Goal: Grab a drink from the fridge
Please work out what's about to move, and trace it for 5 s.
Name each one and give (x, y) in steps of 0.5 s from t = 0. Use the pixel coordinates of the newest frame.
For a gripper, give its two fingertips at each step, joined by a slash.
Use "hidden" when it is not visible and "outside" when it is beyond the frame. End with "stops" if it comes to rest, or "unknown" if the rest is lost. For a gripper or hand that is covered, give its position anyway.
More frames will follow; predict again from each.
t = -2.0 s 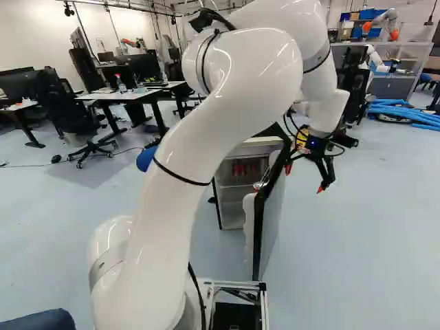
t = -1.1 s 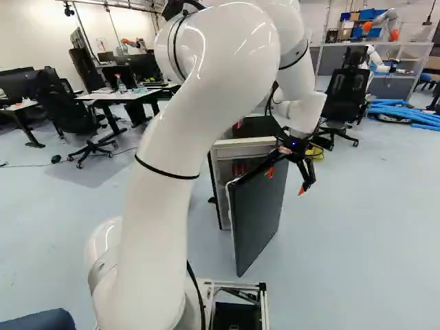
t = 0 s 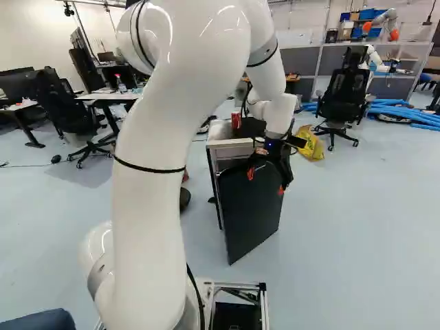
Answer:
black fridge door: (251, 204) (249, 200) (248, 196) (248, 193) (247, 190) (248, 189) stops
black gripper with orange fingertips: (250, 180)/(278, 195) (244, 178)/(272, 191) (238, 175)/(265, 186) (231, 172)/(259, 181) (226, 169)/(253, 175) (225, 165)/(252, 170) (227, 162)/(254, 167) (228, 160)/(255, 165) (227, 161)/(254, 166) (224, 162)/(252, 168) (221, 158)/(250, 165)

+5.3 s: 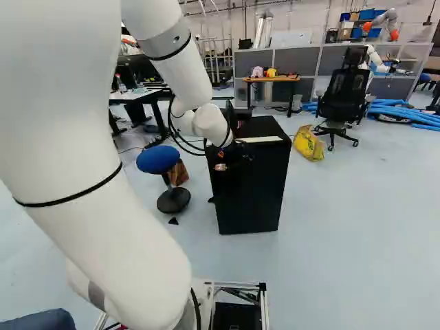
black gripper with orange fingertips: (219, 153)/(248, 160) (215, 135)/(243, 140) (214, 125)/(242, 128) (215, 121)/(242, 123) (216, 118)/(243, 120) (218, 116)/(243, 118) (219, 115)/(244, 116) (221, 115)/(245, 116) (222, 115)/(245, 116) (224, 116)/(245, 117) (225, 119)/(245, 120)

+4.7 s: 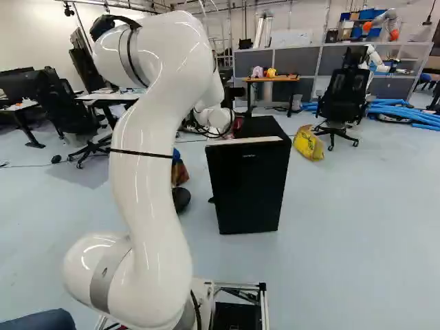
red soda can: (236, 120) (236, 120) (236, 120) (236, 120) (236, 119) (235, 117) (234, 116) (233, 116) (231, 117) (225, 119) (217, 126)
black gripper with orange fingertips: (224, 117)/(245, 118) (226, 120)/(245, 121) (230, 120)/(242, 121) (231, 120)/(241, 120) (231, 119)/(241, 120) (230, 116)/(241, 117) (229, 115)/(240, 116) (228, 115)/(239, 116) (225, 116)/(236, 117) (220, 118)/(231, 120) (211, 125)/(224, 126)

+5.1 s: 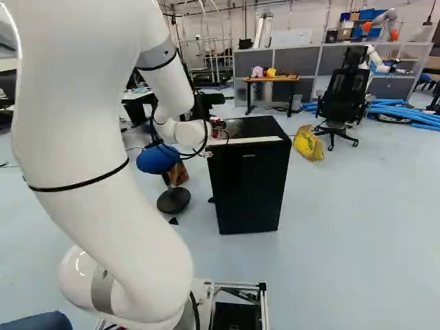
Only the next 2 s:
red soda can: (215, 127) (208, 139) (203, 150) (200, 158) (199, 162)
black gripper with orange fingertips: (209, 126)/(222, 128) (200, 138)/(215, 140) (195, 148)/(210, 150) (191, 156)/(208, 158) (190, 161)/(207, 163)

